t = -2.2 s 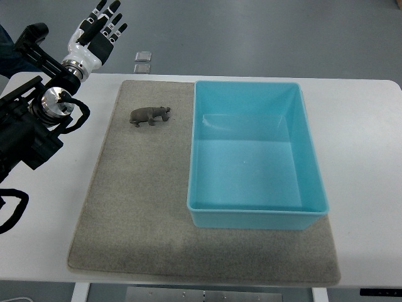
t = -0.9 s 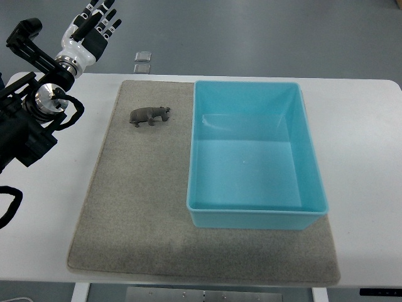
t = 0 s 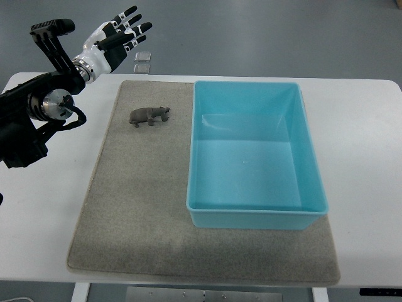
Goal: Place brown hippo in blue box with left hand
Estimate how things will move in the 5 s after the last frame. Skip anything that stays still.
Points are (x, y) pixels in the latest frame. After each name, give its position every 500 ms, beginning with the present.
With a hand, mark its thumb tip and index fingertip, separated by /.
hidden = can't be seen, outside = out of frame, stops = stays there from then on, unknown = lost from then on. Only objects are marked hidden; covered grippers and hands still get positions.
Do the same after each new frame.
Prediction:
five-fingered robot hand: (151, 25)/(136, 8) (159, 51)/(153, 14) (156, 93)/(163, 51) (139, 118)/(158, 78) (134, 130)/(157, 92) (140, 135)/(163, 100) (139, 137)/(165, 103) (139, 136)/(164, 103) (142, 137)/(167, 108) (145, 134)/(167, 113) (150, 126)/(167, 116)

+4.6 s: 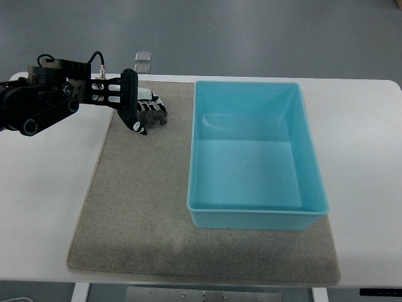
brown toy hippo: (148, 117) (148, 116) (149, 110) (152, 108) (154, 106) (157, 104) (169, 92) (183, 80) (203, 82) (225, 103) (234, 129)
five-fingered robot hand: (146, 133)/(166, 114) (151, 125)/(168, 117) (155, 113)/(165, 107) (157, 108)/(166, 105) (159, 104)/(168, 104) (161, 99)/(170, 102) (172, 87)/(182, 90) (186, 74)/(198, 78) (206, 76)/(218, 80) (227, 97)/(240, 102) (234, 119)/(251, 116)

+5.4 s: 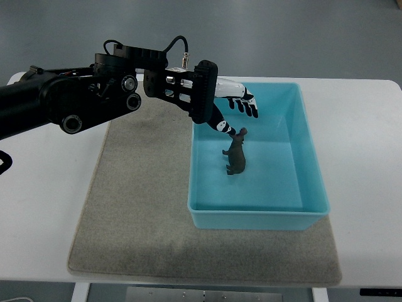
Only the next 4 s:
brown toy hippo: (236, 154) (255, 160) stops
five-fingered robot hand: (234, 133)/(256, 117) (228, 131)/(261, 97) (197, 95)/(216, 53) (168, 59)/(172, 11) (161, 40)/(144, 5) (167, 48)/(143, 31) (166, 41)/(144, 28) (165, 36)/(143, 24) (164, 34)/(142, 23)

